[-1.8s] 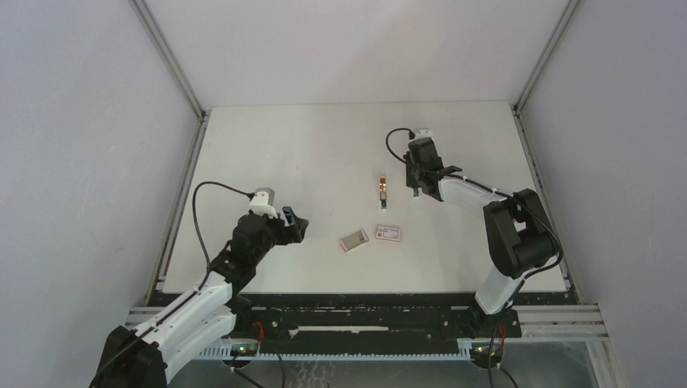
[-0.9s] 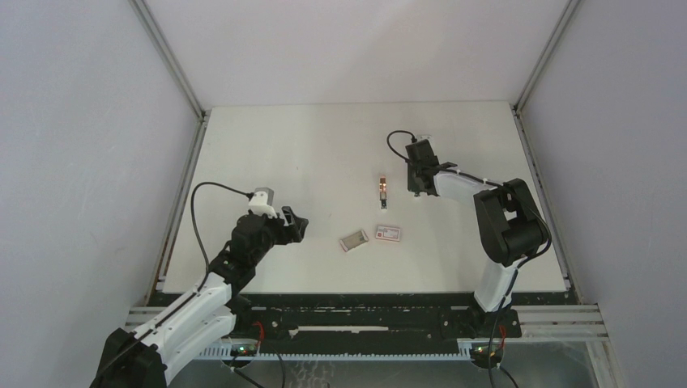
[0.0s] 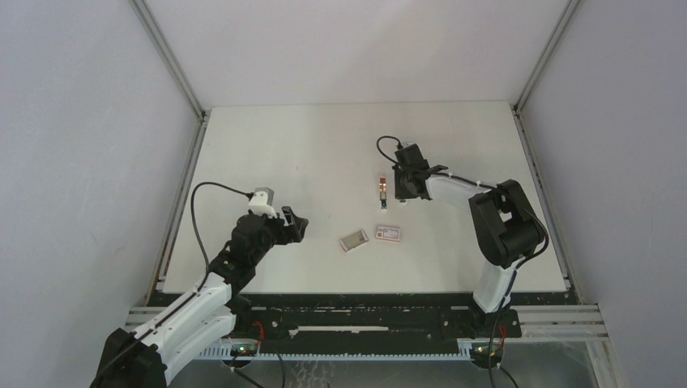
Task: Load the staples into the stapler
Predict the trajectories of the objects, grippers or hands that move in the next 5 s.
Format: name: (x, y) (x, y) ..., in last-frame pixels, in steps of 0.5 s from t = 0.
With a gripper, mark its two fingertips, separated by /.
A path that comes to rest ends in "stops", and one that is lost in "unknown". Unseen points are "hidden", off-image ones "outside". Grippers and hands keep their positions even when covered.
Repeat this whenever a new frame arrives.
robot's left gripper: (285, 220)/(306, 220) (285, 220)/(306, 220) (285, 220)/(306, 220) (285, 220)/(306, 220) (285, 220)/(306, 220) (285, 220)/(306, 219) (285, 220)/(306, 219) (285, 220)/(306, 219) (298, 221)/(315, 223) (339, 244)/(346, 250) (359, 233)/(361, 234)
robot's right gripper: (398, 194)/(400, 194) (387, 199)/(389, 199) (392, 194)/(394, 193) (392, 194)/(395, 194) (393, 196)/(395, 196) (393, 197)/(396, 197) (393, 197)/(396, 197) (391, 199)/(401, 198) (376, 205)/(386, 203) (369, 229)/(376, 227) (387, 225)/(393, 224)

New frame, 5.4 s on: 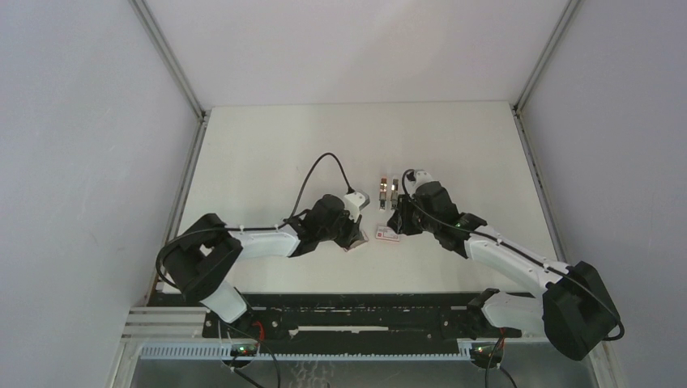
robot's left gripper: (360, 235)/(361, 236) (360, 235)/(360, 235) (361, 235)/(361, 235) (362, 235)/(363, 235) (371, 238)/(371, 238) (373, 239)/(373, 239) (367, 243)/(370, 245) (366, 241)/(372, 244) stops

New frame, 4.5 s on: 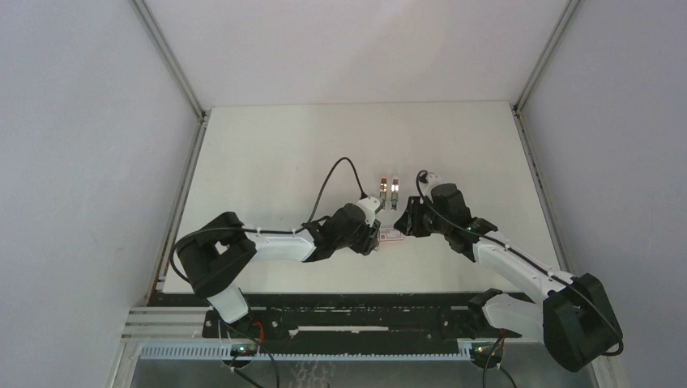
robot's left gripper: (369, 237)/(377, 243) (369, 241)/(376, 246) (370, 242)/(374, 245) (373, 245)/(373, 245) (366, 252)/(366, 252) (355, 244)/(355, 244) (340, 227)/(340, 227) (339, 230)/(339, 230) (343, 229)/(348, 234) (340, 223)/(353, 232) (333, 224)/(344, 230)

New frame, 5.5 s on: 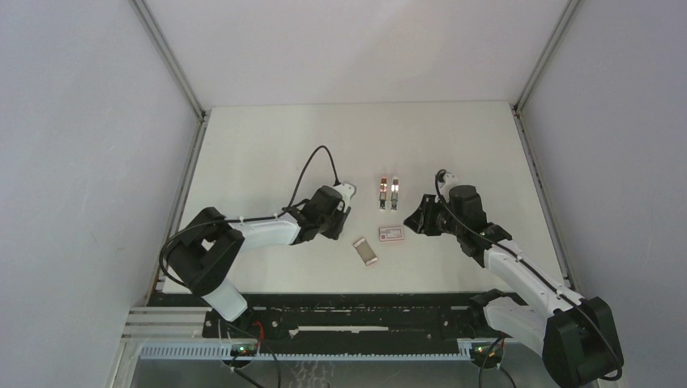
robot's left gripper: (336, 226)/(342, 229) (339, 228)/(341, 229) (347, 239)/(348, 240) (366, 235)/(366, 236) (365, 235)/(365, 236) (364, 237)/(364, 237) (364, 237)/(364, 238) (364, 237)/(364, 238) (360, 227)/(361, 239) (322, 215)/(336, 221) (306, 215)/(322, 221)
robot's right gripper: (406, 221)/(412, 221) (406, 221)/(412, 221) (399, 224)/(405, 223) (380, 231)/(385, 224) (372, 237)/(374, 227) (366, 238)/(366, 231) (365, 237)/(365, 233) (365, 236)/(365, 235) (372, 228)/(372, 227) (380, 199)/(382, 199) (381, 190)/(383, 190)

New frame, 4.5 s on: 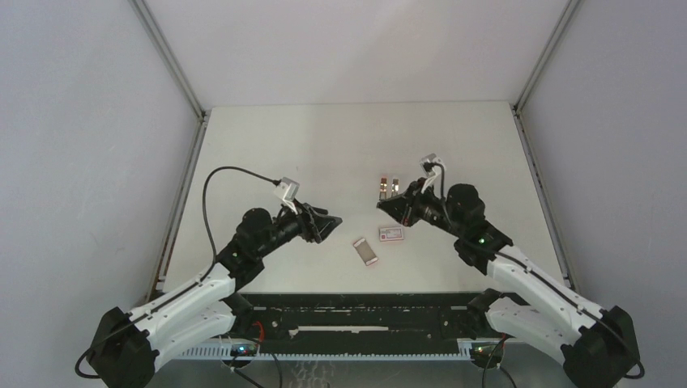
robot's left gripper: (329, 211)/(341, 218) (308, 215)/(324, 221) (304, 217)/(320, 223) stops

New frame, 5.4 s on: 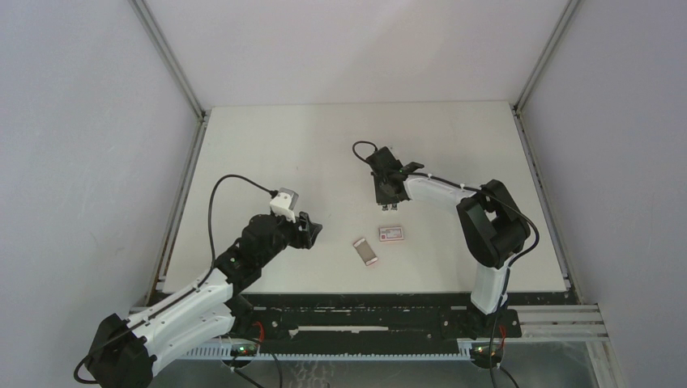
robot's left gripper: (304, 219)/(320, 225) (304, 219)/(320, 225) (304, 219)/(320, 225) (304, 219)/(320, 225) (304, 219)/(320, 225) (304, 219)/(320, 225) (304, 219)/(320, 225) (304, 219)/(320, 225) (307, 219)/(323, 225) (356, 187)/(370, 194) (380, 180)/(392, 185)
robot's right gripper: (384, 200)/(386, 200) (385, 200)/(387, 200) (385, 200)/(387, 200) (385, 200)/(387, 200) (385, 200)/(387, 200) (386, 200)/(388, 200) (386, 202)/(388, 201) (383, 202)/(390, 201) (391, 189)/(407, 187) (401, 202)/(418, 202) (409, 201)/(426, 201)

